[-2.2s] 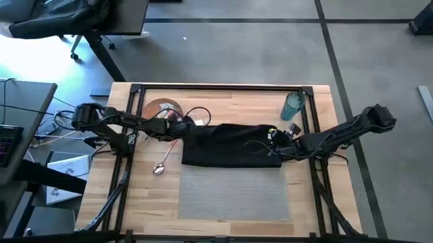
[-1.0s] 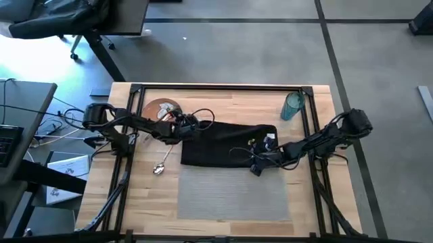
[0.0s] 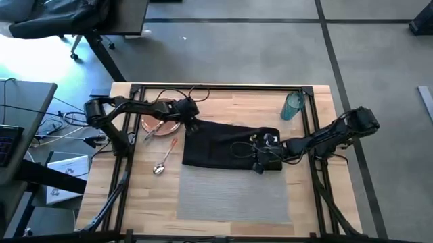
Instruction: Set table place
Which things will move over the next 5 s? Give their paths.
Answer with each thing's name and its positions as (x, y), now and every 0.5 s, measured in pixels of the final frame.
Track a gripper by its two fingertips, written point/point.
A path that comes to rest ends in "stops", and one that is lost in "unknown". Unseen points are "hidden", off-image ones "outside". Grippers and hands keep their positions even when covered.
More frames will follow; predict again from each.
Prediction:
left gripper: (192, 133)/(194, 128) (190, 134)/(192, 129) (187, 136)/(189, 130) (186, 137)/(188, 131) (184, 141)/(186, 135) (186, 151)/(188, 143) (186, 155)/(187, 148) (186, 159)/(186, 152) (187, 160)/(187, 151) (188, 160)/(188, 149) (185, 165)/(186, 154)
right gripper: (258, 154)/(259, 148) (258, 154)/(259, 148) (258, 154)/(259, 149) (258, 155)/(259, 149) (259, 155)/(260, 149) (264, 157)/(264, 148) (266, 159)/(266, 151) (268, 161)/(268, 154) stops

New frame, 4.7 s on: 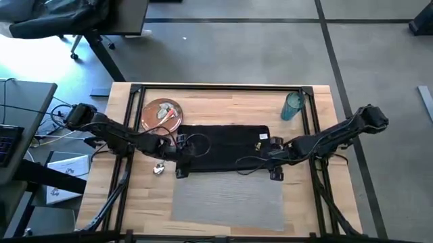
black cloth napkin: (224, 148) (224, 148) (225, 148) (225, 147) (226, 151) (227, 159) (228, 163) (228, 158) (228, 152) stops
left gripper: (189, 161)/(189, 149) (183, 169)/(185, 156) (184, 170)/(187, 160) (185, 168)/(187, 164) (184, 170)/(186, 167) (181, 174)/(183, 172) (179, 174)/(181, 171) (183, 161)/(184, 159) (187, 149)/(188, 146) (189, 143)/(190, 141) (191, 143)/(191, 139)
right gripper: (269, 163)/(269, 151) (269, 164)/(269, 153) (270, 165)/(270, 156) (270, 164)/(270, 160) (272, 169)/(272, 166) (274, 176)/(274, 173) (274, 178)/(274, 175) (271, 166)/(271, 163) (268, 154)/(268, 151) (265, 149)/(265, 146) (264, 149)/(264, 145)

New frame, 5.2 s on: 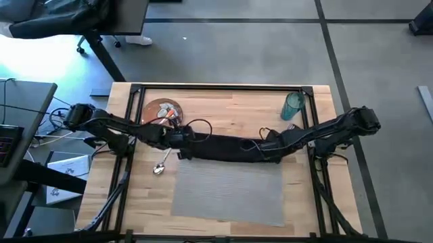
left gripper: (191, 143)/(192, 138) (191, 149)/(191, 140) (188, 149)/(188, 139) (188, 148)/(188, 139) (191, 147)/(191, 139) (192, 145)/(192, 140) (192, 145)/(192, 140) (192, 145)/(192, 140) (192, 145)/(192, 140) (193, 146)/(193, 140) (197, 150)/(197, 141)
right gripper: (264, 148)/(264, 144) (260, 156)/(261, 147) (261, 158)/(263, 149) (267, 158)/(268, 149) (274, 158)/(274, 148) (276, 160)/(275, 149) (275, 160)/(274, 149) (274, 160)/(273, 148) (273, 158)/(272, 149) (271, 157)/(271, 152) (268, 157)/(268, 155)

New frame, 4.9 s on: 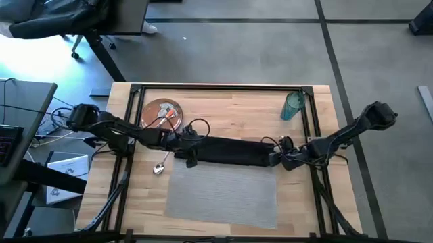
black cloth napkin: (224, 151) (221, 151) (222, 151) (227, 150) (233, 148) (227, 146) (218, 146) (212, 145) (209, 145) stops
left gripper: (196, 148)/(196, 140) (204, 154)/(204, 144) (206, 155)/(206, 146) (206, 155)/(206, 145) (203, 153)/(203, 144) (204, 153)/(204, 144) (193, 154)/(193, 145) (185, 155)/(186, 147) stops
right gripper: (269, 157)/(269, 155) (267, 158)/(267, 155) (267, 159)/(267, 156) (270, 156)/(270, 153) (275, 150)/(275, 147) (258, 143)/(258, 140) (243, 141)/(243, 138) (221, 139)/(221, 136) (202, 138)/(202, 135) (205, 140)/(205, 134) (218, 142)/(218, 133)

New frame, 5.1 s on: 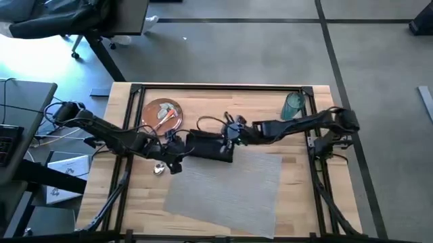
left gripper: (183, 154)/(185, 146) (193, 143)/(195, 136) (194, 142)/(196, 135) (195, 142)/(197, 136) (193, 140)/(195, 134) (191, 136)/(194, 130) (191, 136)/(193, 130) (191, 142)/(194, 135) (189, 142)/(191, 135) (190, 147)/(191, 139) (191, 147)/(193, 140)
right gripper: (221, 142)/(221, 133) (227, 148)/(229, 138) (227, 149)/(229, 140) (226, 149)/(228, 142) (226, 149)/(228, 143) (226, 150)/(228, 143) (227, 148)/(229, 141) (224, 141)/(226, 134) (227, 142)/(229, 134) (235, 148)/(237, 140) (244, 152)/(246, 144)

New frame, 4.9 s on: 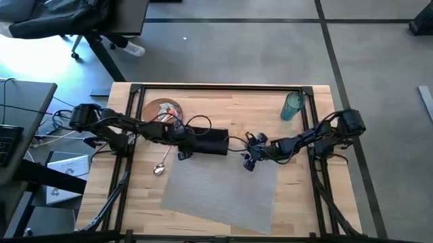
black cloth napkin: (205, 141) (202, 146) (201, 149) (200, 151) (199, 154) (198, 158) (197, 161) (196, 159) stops
grey woven placemat: (223, 179) (226, 182) (228, 183) (230, 184) (231, 184) (232, 185) (233, 184) (235, 176) (236, 169) stops
left gripper: (191, 145)/(194, 138) (189, 155)/(191, 148) (187, 150)/(190, 143) (186, 148)/(189, 142) (185, 154)/(188, 148) (183, 159)/(187, 154) (182, 165)/(185, 160) (182, 171)/(186, 165) (183, 176)/(186, 170) (189, 163)/(192, 155) (196, 140)/(200, 134)

